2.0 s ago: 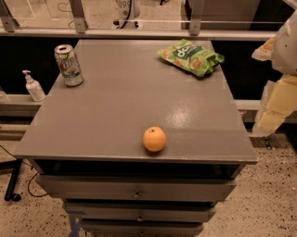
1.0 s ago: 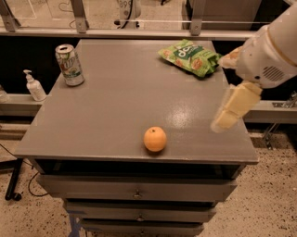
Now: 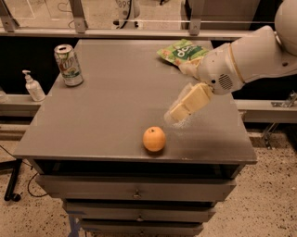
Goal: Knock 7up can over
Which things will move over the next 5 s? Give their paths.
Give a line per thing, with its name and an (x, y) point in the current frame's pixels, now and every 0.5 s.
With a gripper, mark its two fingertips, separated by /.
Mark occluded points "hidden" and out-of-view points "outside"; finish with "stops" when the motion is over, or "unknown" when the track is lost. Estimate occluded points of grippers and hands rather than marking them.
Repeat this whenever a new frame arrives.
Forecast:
7up soda can: (69, 66) (69, 66) (69, 66) (69, 66) (69, 66) (69, 66) (69, 66) (69, 65) (66, 68) (76, 68) (90, 66)
robot gripper: (167, 119)/(180, 68) (162, 118)/(176, 67) (141, 109)/(157, 60) (114, 96)/(131, 50) (95, 86)/(115, 44) (80, 83)/(103, 44) (65, 81)/(89, 45) (53, 79)/(75, 47) (51, 72)/(64, 54) (64, 72)/(75, 54) (79, 70)/(89, 53)

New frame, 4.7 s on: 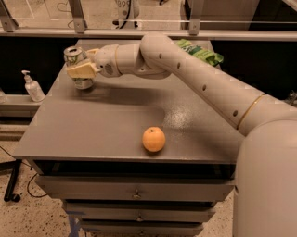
7up soda can: (79, 68) (96, 65) (113, 62) (128, 67) (137, 82) (144, 91) (145, 95) (144, 95) (143, 96) (143, 93) (143, 93)
robot gripper: (68, 71)/(78, 55) (85, 70)/(94, 52) (103, 69)/(109, 50) (119, 76)/(123, 56) (131, 93)/(133, 72) (138, 104)/(140, 82) (140, 107)/(142, 86) (140, 112)/(142, 80) (139, 117)/(142, 75) stops

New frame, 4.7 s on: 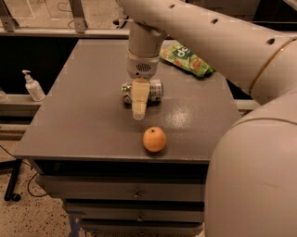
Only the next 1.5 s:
robot gripper: (138, 118)/(141, 75) (138, 118)/(141, 75) (142, 116)/(144, 74) (156, 105)/(158, 59)

